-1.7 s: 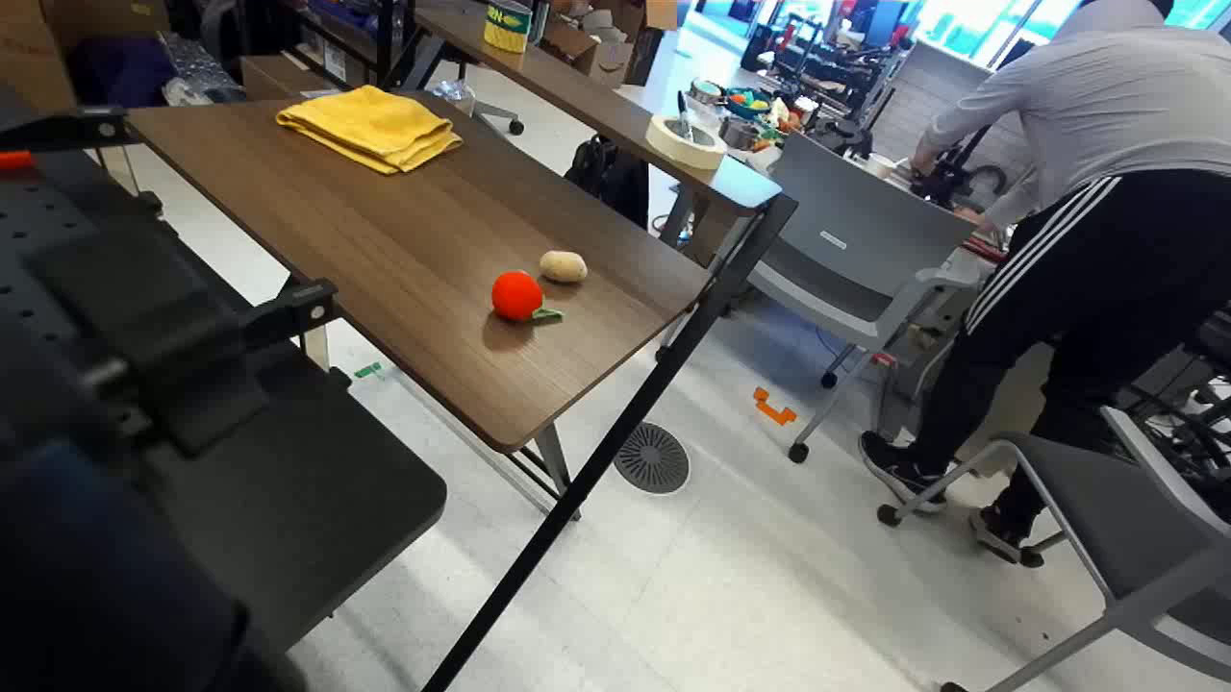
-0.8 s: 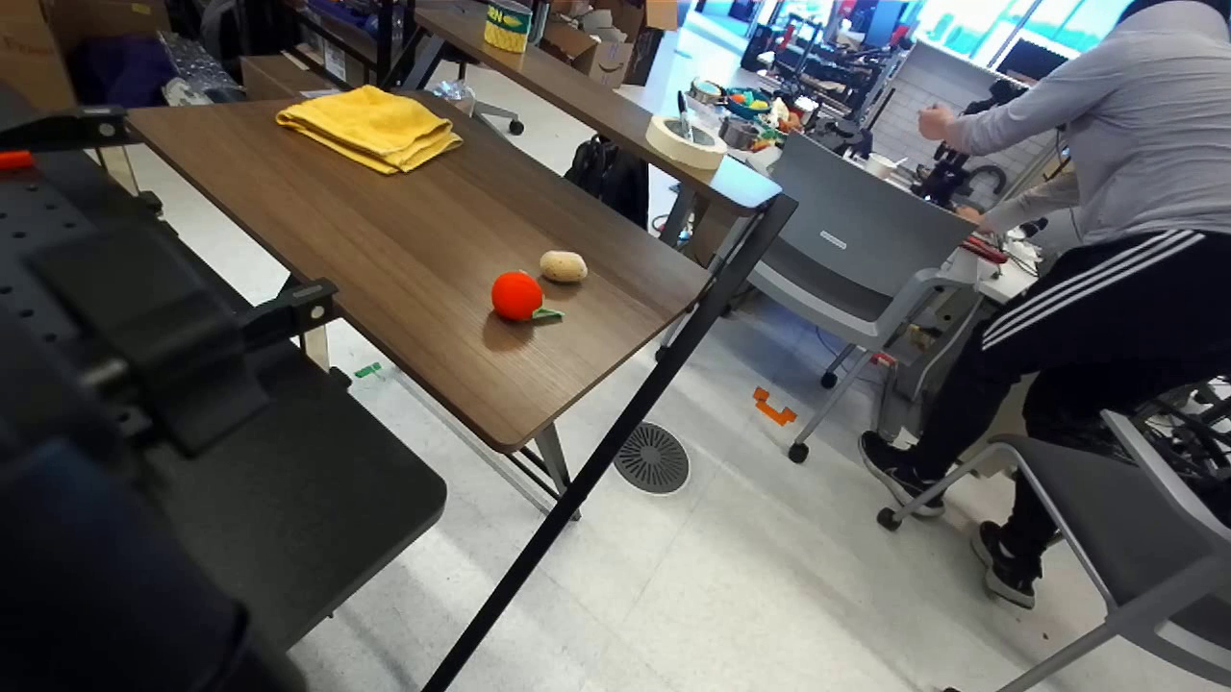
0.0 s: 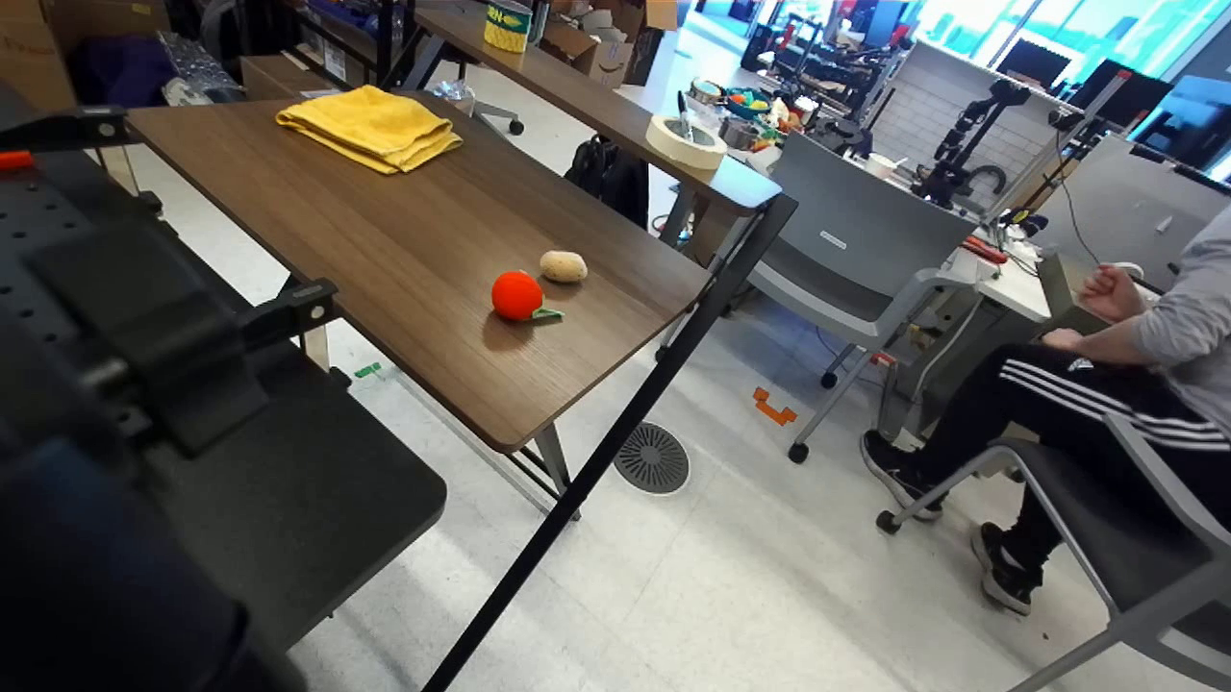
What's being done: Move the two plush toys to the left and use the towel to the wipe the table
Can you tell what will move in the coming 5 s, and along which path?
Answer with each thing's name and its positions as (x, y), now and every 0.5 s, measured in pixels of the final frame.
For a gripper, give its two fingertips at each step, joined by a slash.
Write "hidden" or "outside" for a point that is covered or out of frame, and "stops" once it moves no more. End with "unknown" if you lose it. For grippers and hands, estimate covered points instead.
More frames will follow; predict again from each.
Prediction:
gripper: outside outside outside outside (497, 109)/(465, 73) (569, 253)/(545, 225) (621, 234)/(566, 199) (654, 178)/(577, 132) (633, 191)/(561, 142) (554, 274)/(493, 228) (537, 293)/(479, 244)

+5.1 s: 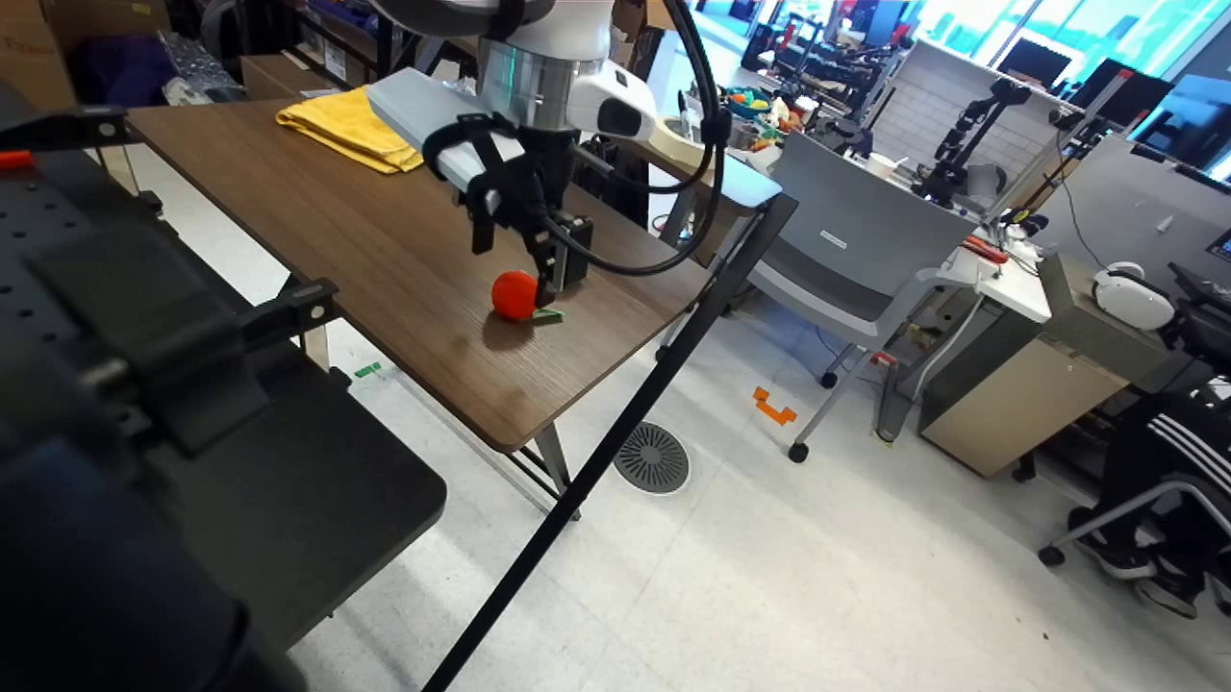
red plush vegetable with green stem: (519, 298) (481, 271) (443, 245) (396, 204) (332, 137) (276, 89) (245, 110) (208, 115) (196, 122) (206, 131) (213, 135)
gripper: (542, 295)/(484, 247) (535, 310)/(494, 272) (513, 302)/(493, 284) (366, 194)/(345, 181) (287, 81)/(265, 69) (292, 111)/(271, 99) (259, 126)/(237, 115) (218, 132)/(192, 123) (234, 133)/(172, 112) (334, 98)/(261, 74) (535, 131)/(479, 98)

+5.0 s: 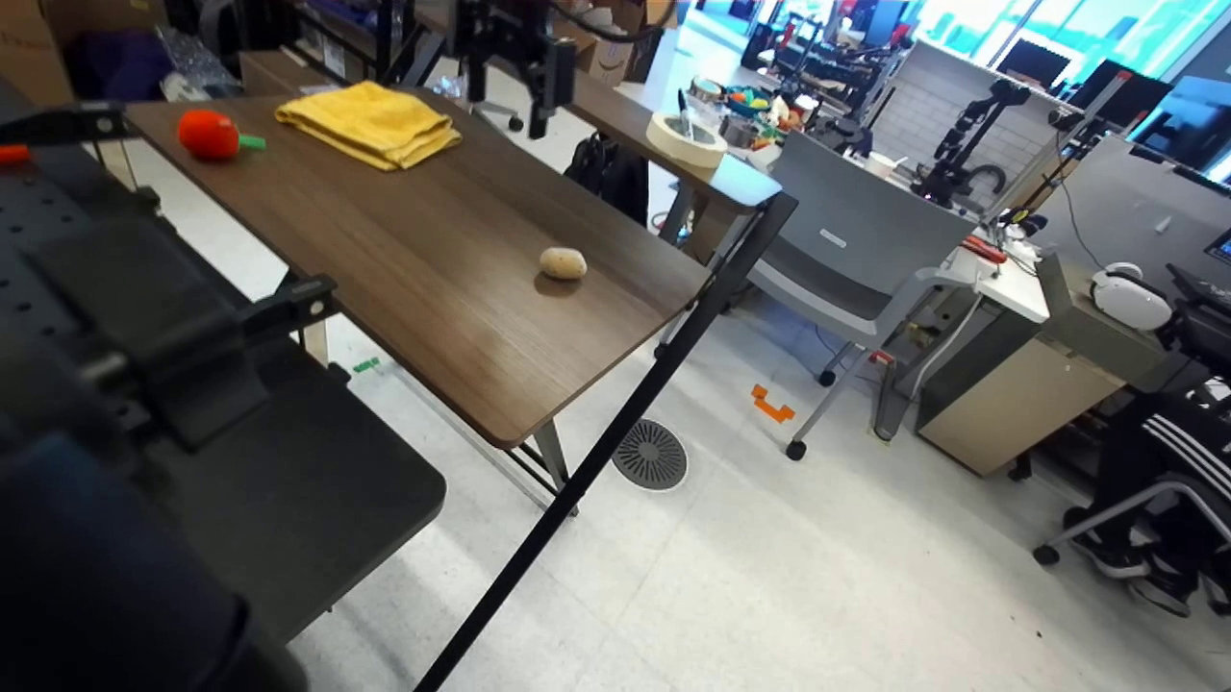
beige plush potato: (562, 265) (562, 265) (562, 265) (562, 265) (562, 265) (559, 262) (555, 257) (542, 229) (444, 108) (304, 73) (308, 144)
gripper: (535, 131)/(479, 98) (581, 174)/(531, 136) (600, 233)/(556, 194) (587, 269)/(550, 228) (572, 267)/(543, 225) (572, 272)/(543, 230) (563, 271)/(548, 250) (548, 244)/(543, 237) (448, 117)/(439, 110) (310, 78)/(299, 70) (313, 157)/(302, 151)

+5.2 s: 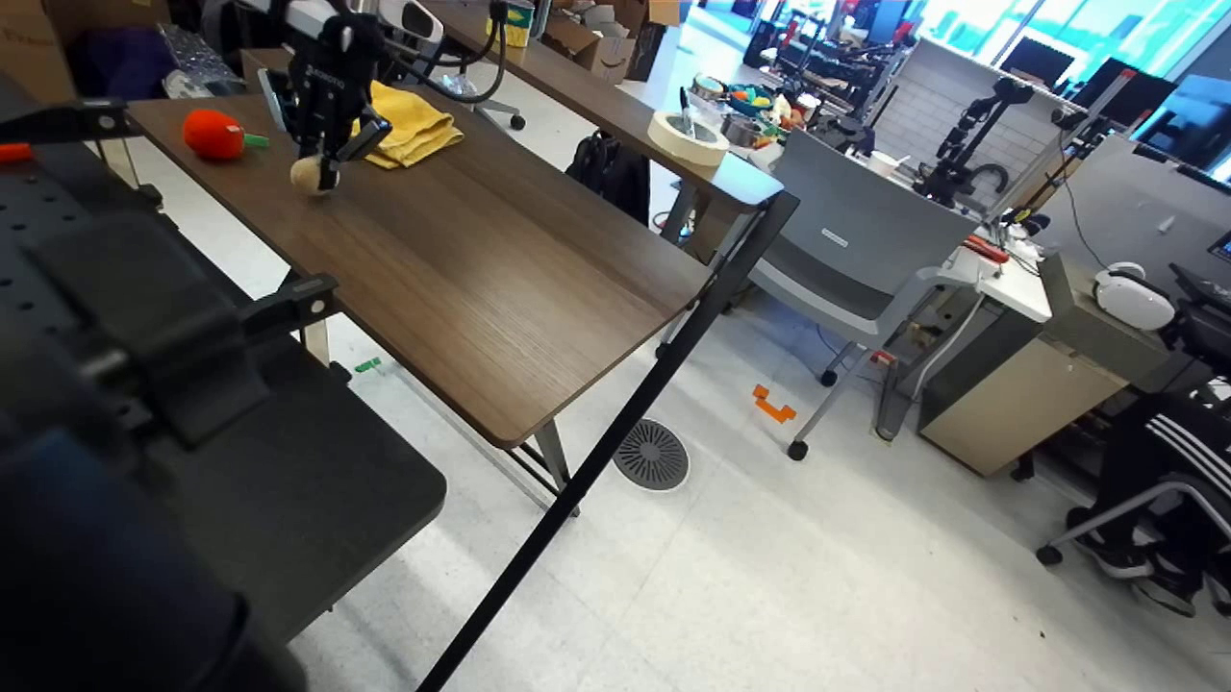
beige plush potato: (314, 175) (321, 186) (328, 197) stops
folded yellow towel: (371, 123) (371, 123) (371, 123) (371, 123) (371, 123) (371, 123) (370, 122) (372, 123) (388, 131) (444, 162) (537, 215)
gripper: (325, 184)/(309, 176) (339, 174)/(276, 154) (356, 49)/(270, 25) (352, 49)/(265, 24) (358, 28)/(275, 11) (405, 90)/(339, 75) (372, 104)/(312, 81) (373, 103)/(313, 80) (402, 139)/(347, 116) (448, 173)/(405, 141) (566, 249)/(537, 210)

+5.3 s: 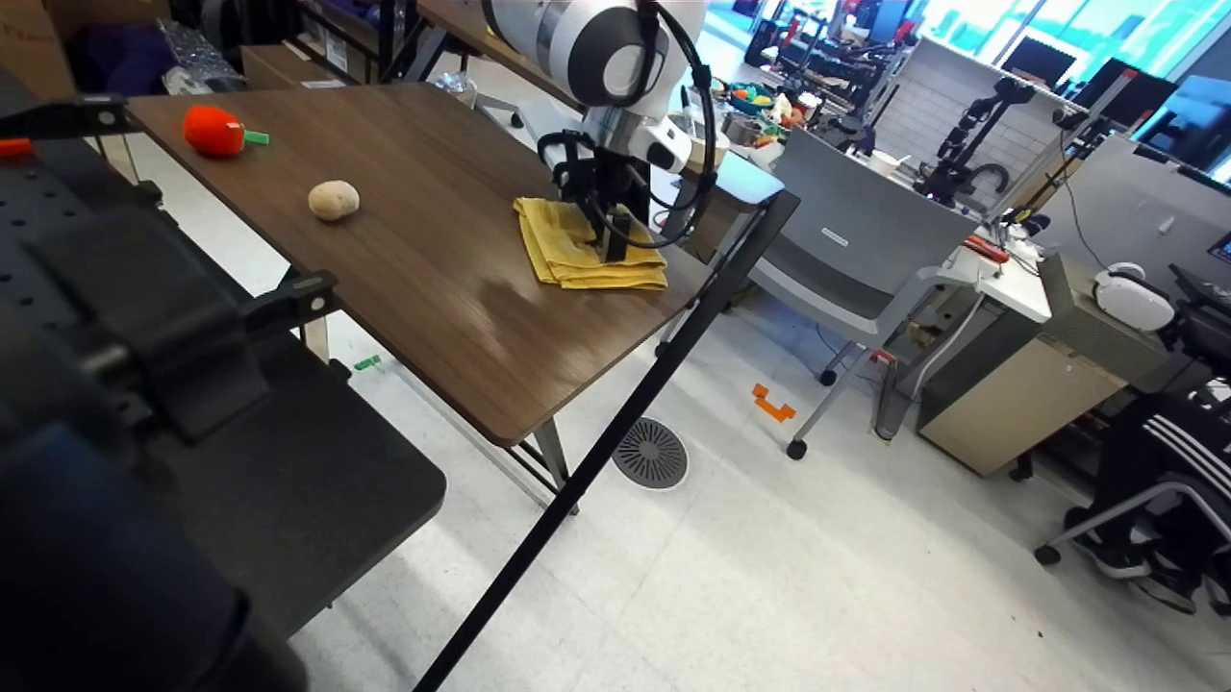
folded yellow towel: (587, 244) (526, 217) (474, 211) (486, 238) (494, 254) (494, 254) (504, 264) (529, 290) (551, 323) (457, 241) (507, 216)
gripper: (586, 269)/(560, 231) (525, 235)/(488, 201) (475, 230)/(428, 199) (493, 259)/(451, 223) (499, 237)/(461, 196) (513, 252)/(481, 206) (507, 267)/(475, 221) (508, 316)/(479, 269) (546, 383)/(530, 330) (461, 293)/(437, 244) (499, 241)/(477, 200)

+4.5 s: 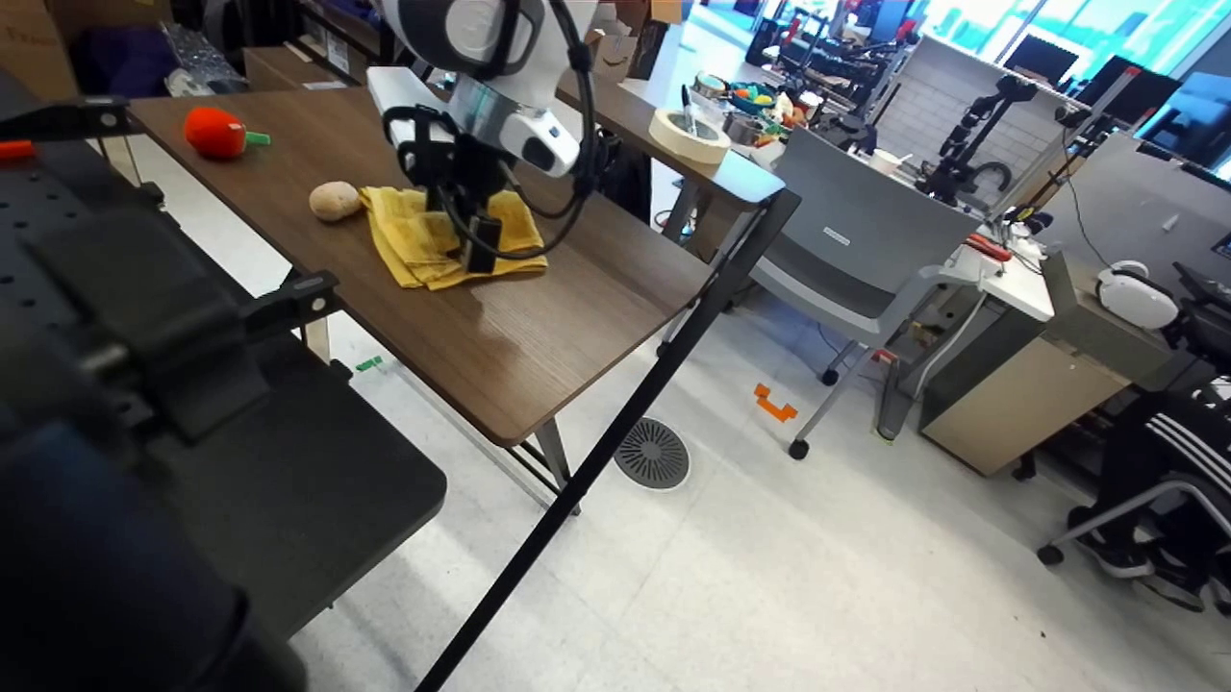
folded yellow towel: (450, 235) (511, 215) (545, 213) (541, 201) (434, 154) (431, 154) (431, 142) (375, 111) (432, 131) (507, 185) (513, 192)
gripper: (452, 284)/(428, 236) (510, 245)/(489, 204) (616, 309)/(605, 266) (535, 240)/(518, 203) (428, 175)/(398, 156) (454, 173)/(420, 164) (444, 165)/(414, 143) (386, 135)/(355, 107) (436, 154)/(409, 132) (511, 217)/(489, 197) (517, 222)/(496, 204)

